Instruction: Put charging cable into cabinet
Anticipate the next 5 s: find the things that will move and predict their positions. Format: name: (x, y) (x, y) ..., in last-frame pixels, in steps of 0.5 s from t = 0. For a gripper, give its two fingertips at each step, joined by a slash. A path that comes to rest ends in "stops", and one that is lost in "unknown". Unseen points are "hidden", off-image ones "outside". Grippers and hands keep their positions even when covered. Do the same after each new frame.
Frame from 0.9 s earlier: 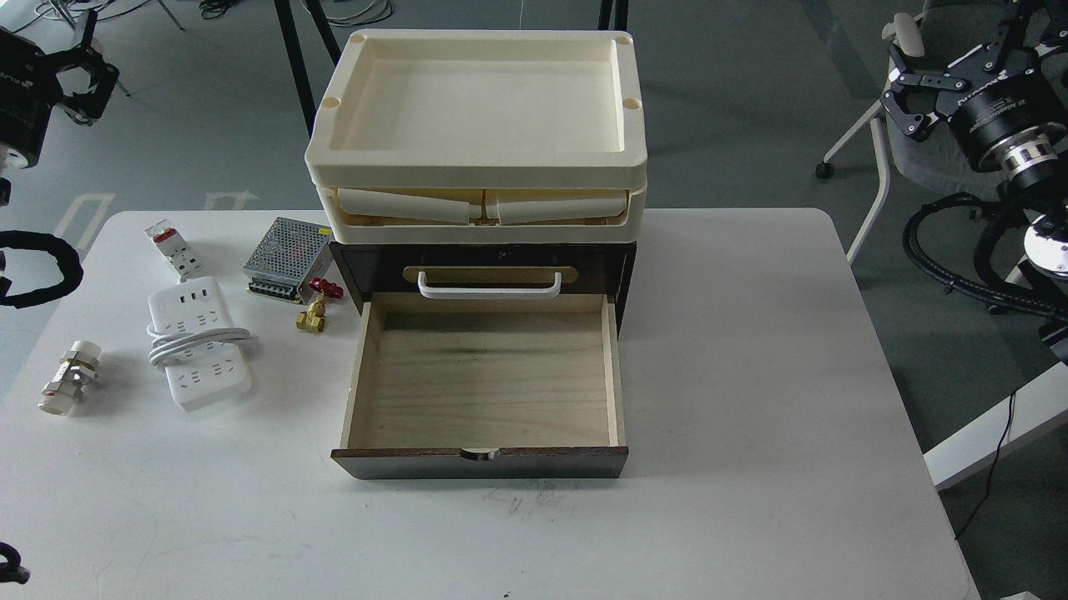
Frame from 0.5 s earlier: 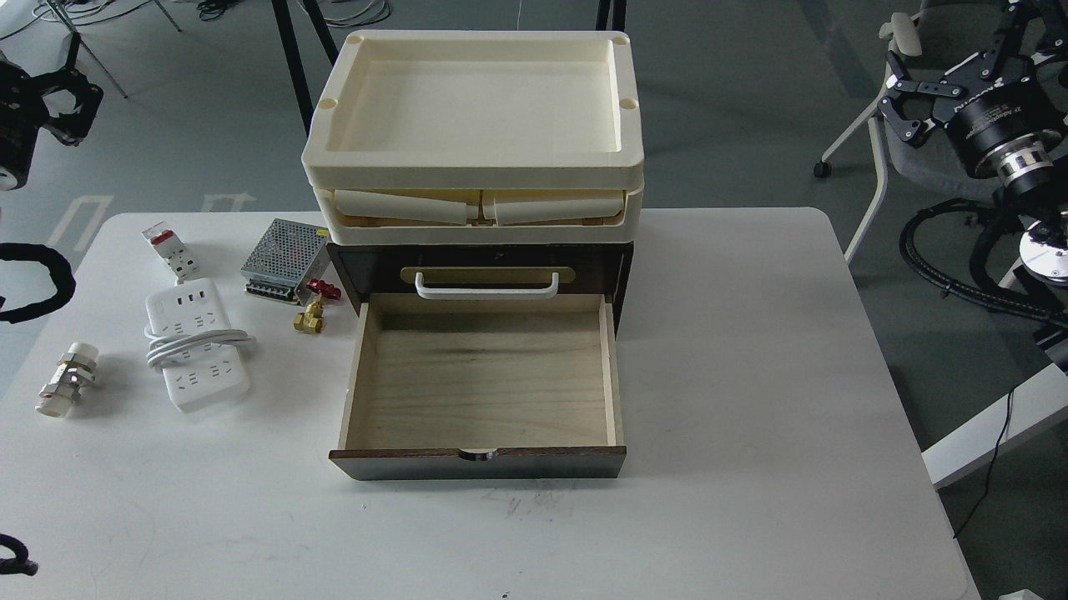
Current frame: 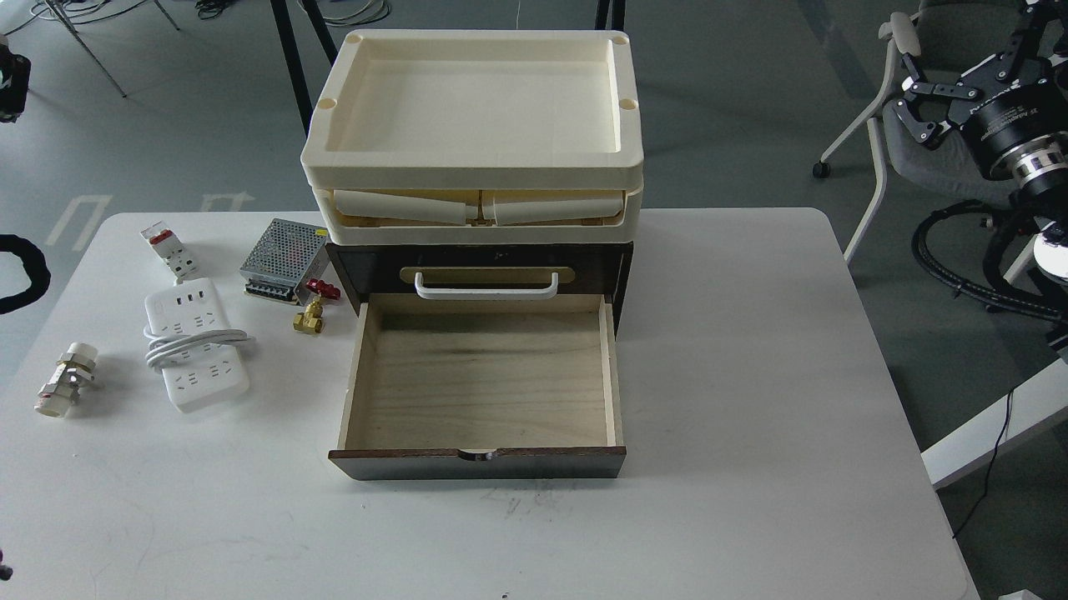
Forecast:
white power strip with coiled cable: (199, 342) (199, 342) (199, 342) (199, 342) (199, 342) (197, 340) (197, 340) (200, 346) (149, 329) (317, 347) (422, 320)
robot's left gripper: outside outside/(155, 21) (175, 343)/(117, 300) (210, 324)/(157, 295) (227, 326)/(182, 299) (208, 337)/(172, 314) (209, 328)/(184, 311) (201, 332)/(198, 330) (139, 300)/(137, 298) (273, 330)/(272, 330) (411, 266)/(410, 267)
robot's right gripper: outside/(914, 55) (999, 29)/(911, 89) (1015, 50)/(928, 108) (1032, 63)/(944, 118) (1043, 71)/(954, 124) (1040, 83)/(953, 136) (1046, 97)/(959, 148) (1052, 110)/(965, 161) (1055, 110)/(968, 160) (1065, 115)/(977, 164) outside/(994, 180)

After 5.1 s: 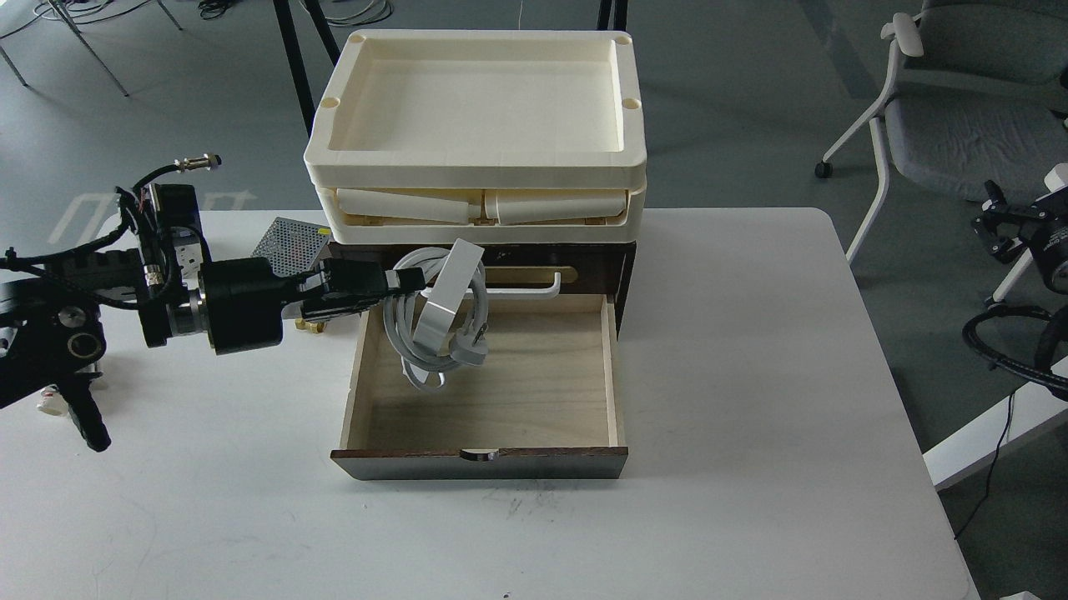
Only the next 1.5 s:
white power strip with coiled cable: (442, 310) (444, 363) (528, 406) (529, 407)
robot's left gripper: (418, 283)/(417, 284) (422, 336)/(420, 337) (500, 345)/(485, 354) (448, 293)/(432, 321)
robot's right gripper: outside/(998, 184) outside/(998, 187) outside/(1001, 199) outside/(1008, 211)

